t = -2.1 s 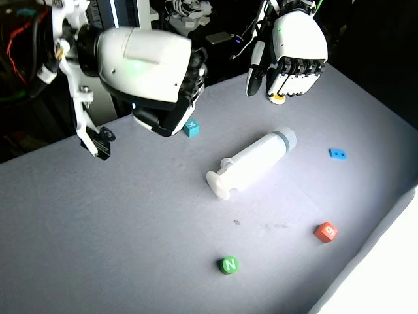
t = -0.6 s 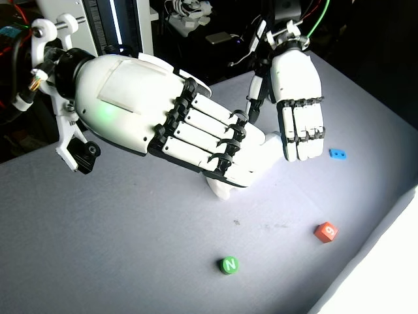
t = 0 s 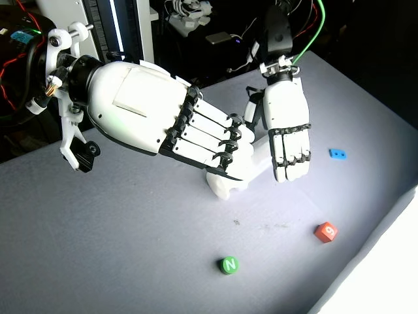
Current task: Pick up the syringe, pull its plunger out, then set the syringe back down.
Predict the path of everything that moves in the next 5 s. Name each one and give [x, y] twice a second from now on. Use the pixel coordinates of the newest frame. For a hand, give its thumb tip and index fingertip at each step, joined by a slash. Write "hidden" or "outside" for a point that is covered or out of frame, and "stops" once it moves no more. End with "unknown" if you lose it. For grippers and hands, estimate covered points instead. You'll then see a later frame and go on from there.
large translucent syringe: [252, 162] [252, 162] [251, 162] [250, 158] [253, 155] [266, 143] [276, 133] [276, 131] [275, 130] stops
left robot hand: [214, 121]/[252, 140] [214, 121]/[252, 140] [214, 121]/[251, 139] [214, 120]/[251, 137] [214, 124]/[254, 139] [216, 133]/[265, 146] [218, 140]/[262, 175] [230, 140]/[274, 173] [236, 142]/[275, 169] [240, 144]/[268, 164] [239, 145]/[263, 163]
right robot hand: [246, 135]/[281, 181] [240, 139]/[271, 185] [239, 142]/[268, 189] [242, 142]/[258, 174] [243, 139]/[260, 172] [248, 130]/[274, 164] [251, 126]/[284, 158] [251, 123]/[285, 154] [251, 122]/[285, 152] stops

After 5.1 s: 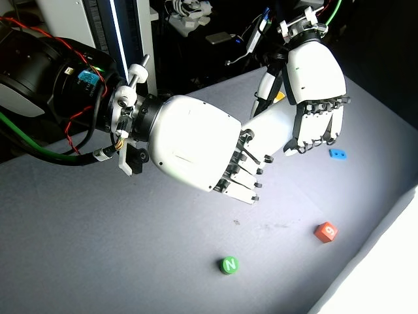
large translucent syringe: [272, 130] [274, 130] [275, 131] [277, 130] [278, 130] [278, 130] [272, 130] [268, 132] [261, 138] [256, 143] [250, 148]
left robot hand: [238, 145]/[263, 163] [237, 146]/[273, 169] [241, 141]/[292, 175] [250, 136]/[308, 181] [250, 141]/[303, 186] [246, 152]/[289, 190] [235, 154]/[267, 176] [228, 157]/[261, 180] [213, 162]/[250, 189] [199, 168]/[235, 198] [187, 175]/[220, 209]
right robot hand: [251, 120]/[285, 154] [254, 121]/[290, 154] [256, 121]/[292, 153] [257, 122]/[294, 153] [258, 122]/[295, 153] [257, 122]/[295, 153] [253, 120]/[290, 153] stops

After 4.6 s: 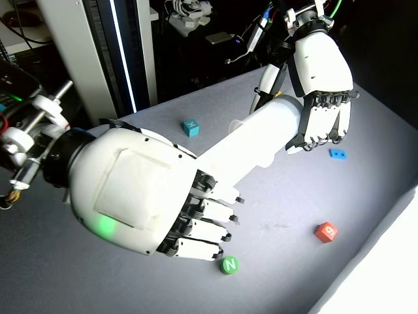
large translucent syringe: [255, 144] [249, 148] [245, 153] [245, 159] [249, 164] [252, 166] [248, 166] [236, 168] [231, 169] [229, 171] [230, 174]
left robot hand: [197, 169]/[231, 200] [184, 177]/[217, 211] [176, 183]/[208, 220] [185, 168]/[229, 259] [197, 142]/[249, 285] [207, 119]/[262, 292] [208, 119]/[263, 283] [208, 116]/[266, 270] [209, 116]/[268, 266] [211, 116]/[269, 264] [212, 116]/[270, 261]
right robot hand: [250, 117]/[287, 152] [252, 116]/[289, 152] [255, 117]/[291, 151] [258, 118]/[294, 150] [261, 119]/[298, 150] [263, 121]/[300, 149] [254, 131]/[286, 155] [242, 139]/[269, 162] [236, 142]/[263, 164] [231, 144]/[259, 165] [226, 141]/[268, 174]

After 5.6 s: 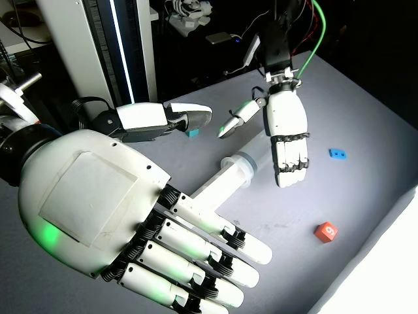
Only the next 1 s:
left robot hand: [212, 114]/[270, 257] [213, 135]/[231, 226] [203, 167]/[185, 187]
right robot hand: [219, 137]/[282, 186] [225, 107]/[276, 155] [246, 105]/[259, 103]

